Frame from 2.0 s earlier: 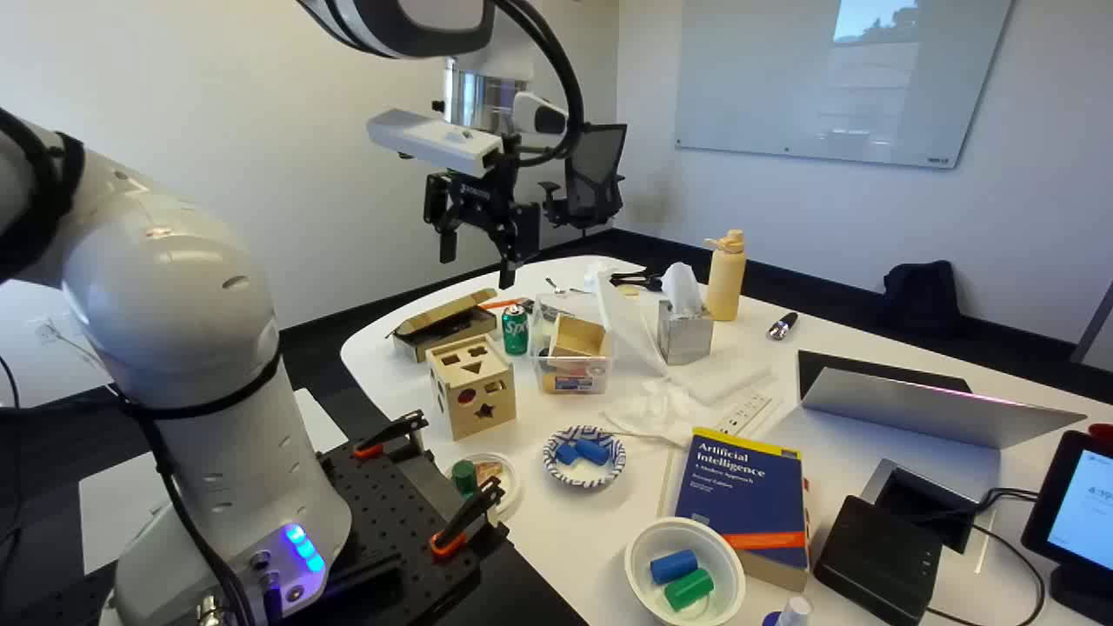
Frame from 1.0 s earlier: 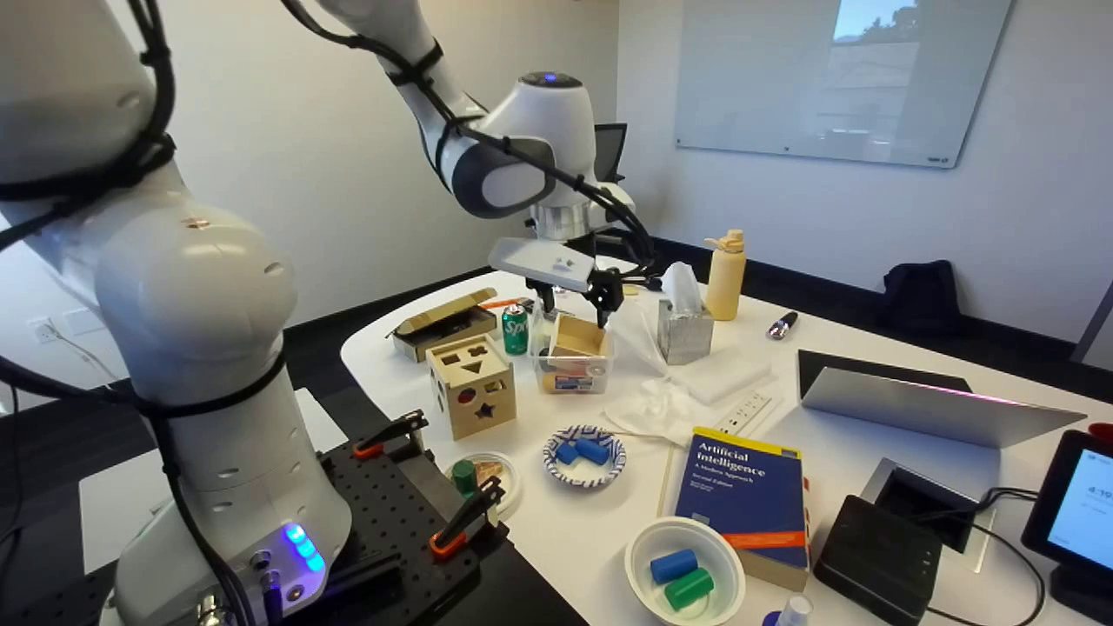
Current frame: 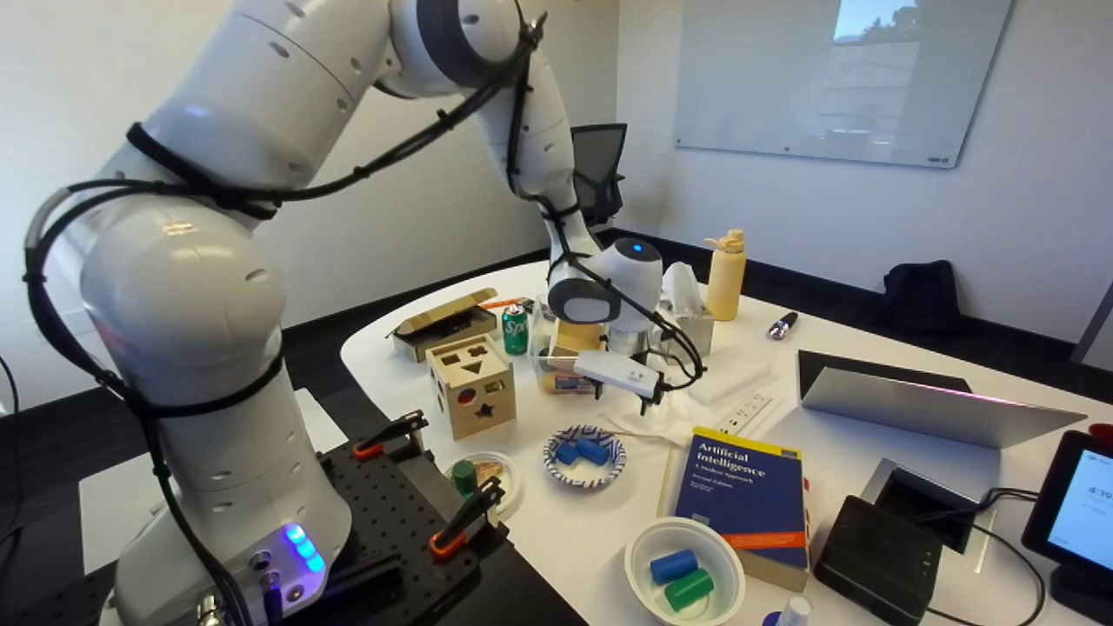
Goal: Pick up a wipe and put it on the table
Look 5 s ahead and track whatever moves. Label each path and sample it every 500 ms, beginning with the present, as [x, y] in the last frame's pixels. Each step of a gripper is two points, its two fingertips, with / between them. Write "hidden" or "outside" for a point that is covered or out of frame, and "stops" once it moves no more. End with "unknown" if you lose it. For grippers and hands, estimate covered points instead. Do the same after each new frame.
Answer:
white wipe: [650, 412] [650, 412] [650, 412] [650, 412] [650, 412] [644, 413] [638, 414] [620, 415] [610, 433] [611, 434] [619, 416]
gripper: [642, 411]/[600, 397] [652, 434]/[616, 423] [649, 427]/[636, 424] [645, 422]/[645, 422] [639, 422]/[639, 422] [627, 421]/[627, 421] [614, 413]/[614, 413] [596, 409]/[596, 409] [584, 430]/[584, 430] [588, 436]/[588, 436] [596, 411]/[596, 411]

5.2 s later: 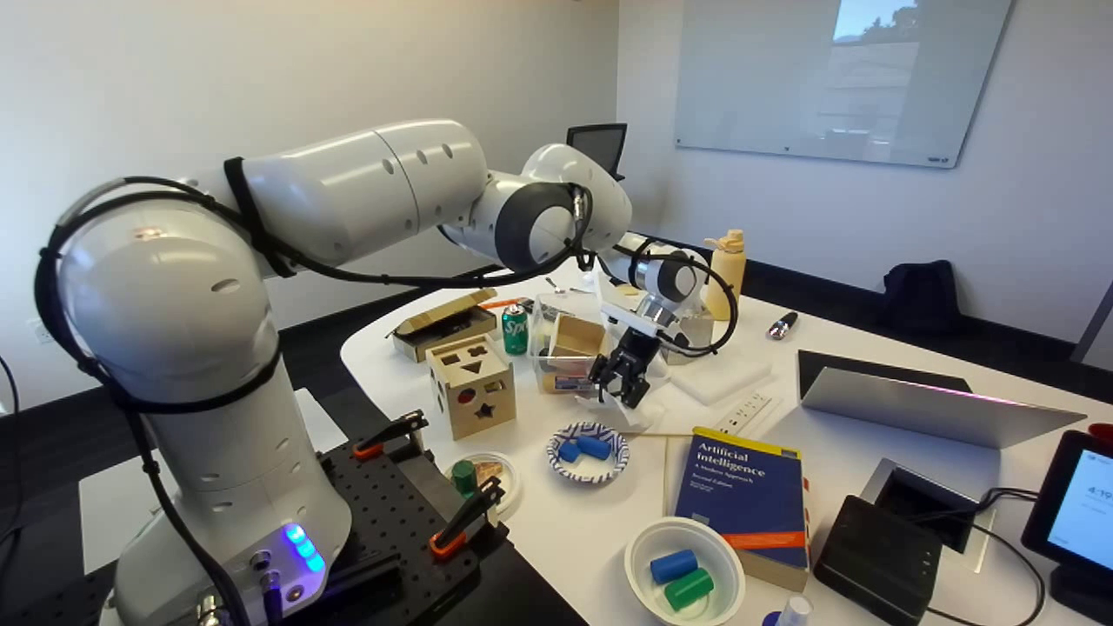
white wipe: [623, 409] [621, 406] [623, 395] [632, 387] [642, 381] [654, 378] [662, 375] [666, 375] [668, 379] stops
gripper: [599, 408]/[599, 408] [599, 409]/[599, 409] [602, 393]/[602, 393] [613, 380]/[613, 380] [625, 371]/[625, 371] [642, 368]/[642, 368] [645, 364]/[645, 364] [656, 368]/[656, 368] [658, 376]/[658, 376] [661, 380]/[658, 378] [670, 384]/[647, 376]

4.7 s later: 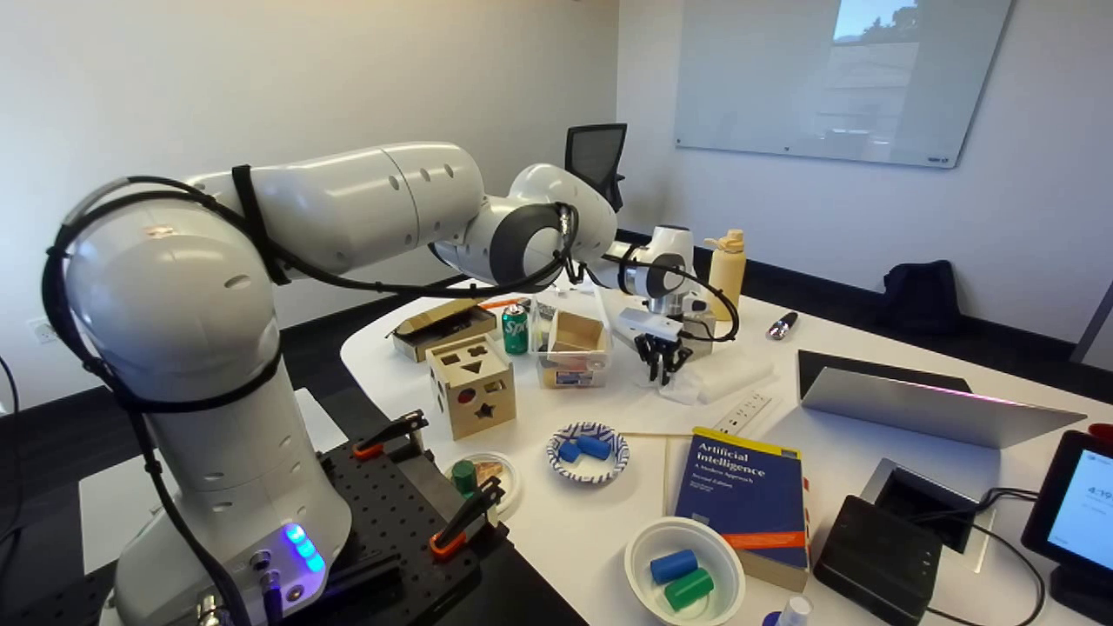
white wipe: [671, 383] [671, 383] [671, 383] [671, 383] [671, 383] [672, 383] [673, 384] [673, 384] [659, 400] [627, 407] [593, 409]
gripper: [664, 383]/[654, 379] [673, 383]/[644, 373] [675, 382]/[642, 370] [673, 380]/[640, 368] [676, 378]/[643, 366] [673, 378]/[648, 369] [664, 378]/[658, 376] [660, 378]/[659, 378] [650, 391]/[649, 391] [615, 401]/[614, 400] [588, 402]/[583, 396]

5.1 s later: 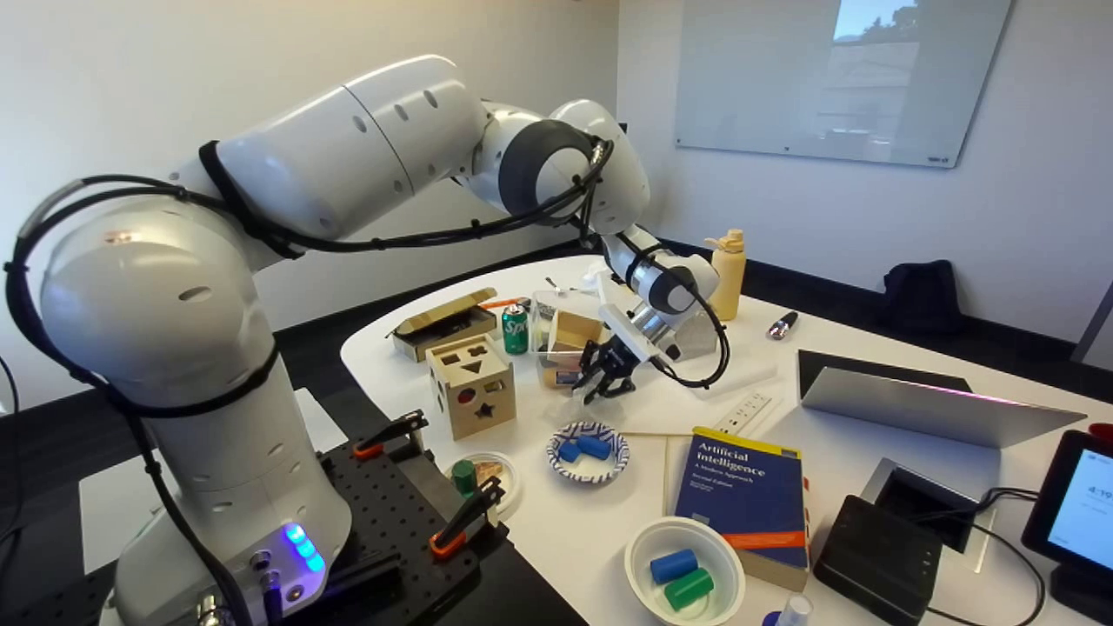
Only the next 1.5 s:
gripper: [584, 403]/[576, 393] [589, 411]/[567, 382] [596, 402]/[570, 371] [603, 359]/[573, 333]

